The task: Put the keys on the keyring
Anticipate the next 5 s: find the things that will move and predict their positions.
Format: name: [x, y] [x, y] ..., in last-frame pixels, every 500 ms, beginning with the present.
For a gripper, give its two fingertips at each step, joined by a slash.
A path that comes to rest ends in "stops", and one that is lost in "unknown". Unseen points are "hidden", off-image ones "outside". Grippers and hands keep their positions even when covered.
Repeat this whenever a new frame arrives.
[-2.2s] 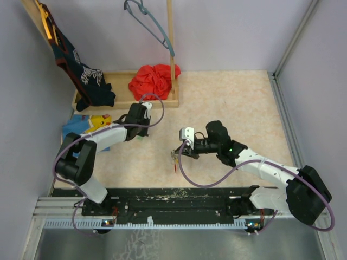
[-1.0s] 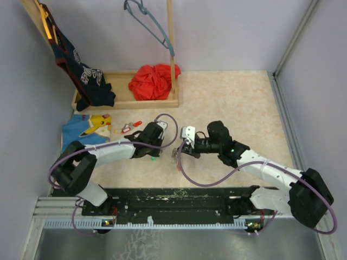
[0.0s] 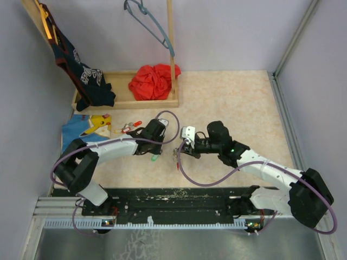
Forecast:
key with green tag: [156, 157] [156, 157] [155, 154] [153, 155] [157, 155] [161, 148] stops
robot's left gripper: [158, 150]/[159, 150] [158, 150]/[158, 150] [155, 148]/[155, 148] [148, 152]/[158, 152] [154, 156]/[164, 156] [165, 144]/[175, 144] [157, 144]/[163, 145] [157, 146]/[160, 147] [157, 144]/[157, 144] [156, 148]/[157, 148] [154, 149]/[159, 150]

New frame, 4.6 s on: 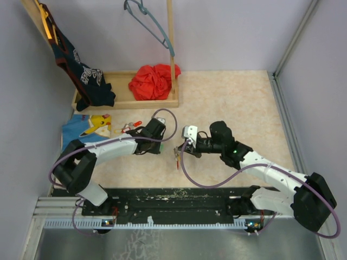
robot's left gripper: [155, 149]/[158, 150] [154, 149]/[159, 151] [156, 153]/[161, 156] [155, 151]/[158, 154] [157, 151]/[158, 152] [156, 149]/[156, 149] [162, 147]/[162, 147] [162, 147]/[162, 147] [158, 147]/[159, 148] [156, 147]/[156, 148] [153, 143]/[153, 143]

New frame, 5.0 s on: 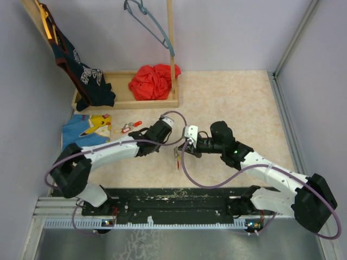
key with green tag: hidden hidden [164, 145] [168, 151] [169, 153] [170, 153] [170, 153] [169, 153] hidden hidden hidden
robot's left gripper: [153, 142]/[153, 142] [157, 136]/[157, 136] [163, 144]/[163, 144] [168, 150]/[168, 150] [169, 152]/[169, 152] [169, 152]/[169, 152] [170, 152]/[170, 152] [170, 152]/[170, 152] [170, 152]/[170, 152] [170, 150]/[170, 150] [169, 148]/[169, 148]

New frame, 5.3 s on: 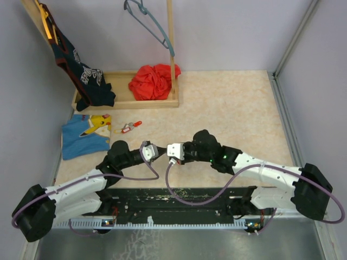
key with green tag: hidden hidden hidden hidden hidden hidden hidden [174, 157] [182, 157] [190, 157] [190, 157]
keyring with red-tagged key: [176, 156] [175, 152] [175, 154] [175, 155] [175, 156] [176, 156] [181, 150] [188, 144] [186, 148] [184, 151] [181, 151]
robot's left gripper: [169, 149]/[169, 149] [171, 149]/[171, 149] [169, 150]/[169, 150] [171, 150]/[171, 150] [171, 150]/[171, 150] [171, 150]/[171, 150] [170, 148]/[170, 148] [175, 153]/[175, 153] [182, 149]/[183, 151] [171, 137]/[173, 142] [172, 142]/[174, 147]
robot's right gripper: [174, 150]/[174, 150] [174, 152]/[174, 152] [177, 148]/[177, 148] [176, 148]/[176, 148] [176, 148]/[176, 148] [176, 148]/[176, 148] [178, 145]/[178, 145] [191, 133]/[191, 133] [194, 133]/[194, 133] [186, 139]/[187, 139] [180, 141]/[180, 141]

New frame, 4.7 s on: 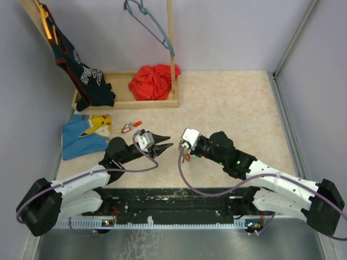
keyring with red-tagged key: [184, 151] [179, 152] [175, 152] [174, 153] [172, 152] [169, 150] [162, 152] stops
robot's left gripper: [171, 138]/[173, 143] [173, 143]/[174, 148] [173, 142]/[174, 146] [173, 143]/[174, 145] [173, 144]/[173, 144] [165, 146]/[165, 146] [158, 144]/[158, 144] stops
robot's right gripper: [184, 140]/[184, 140] [179, 142]/[179, 141] [176, 142]/[177, 142] [175, 143]/[176, 143] [174, 143]/[174, 143] [176, 145]/[180, 138] [184, 149]/[189, 144] [183, 149]/[189, 146] [183, 153]/[187, 151] [183, 148]/[185, 147] [186, 149]/[186, 149]

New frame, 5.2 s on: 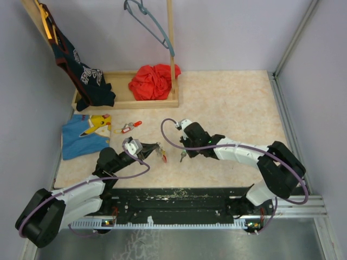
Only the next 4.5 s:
key with green tag: [183, 155] [183, 155] [183, 156] [185, 156] hidden hidden hidden hidden hidden [185, 144]
robot's right gripper: [187, 151]/[187, 151] [183, 153]/[185, 151] [181, 152]/[184, 150] [181, 152]/[183, 151] [184, 152]/[185, 152] [185, 150]/[185, 150] [186, 152]/[186, 151] [187, 154]/[188, 153] [187, 154]/[187, 154] [184, 145]/[185, 145]

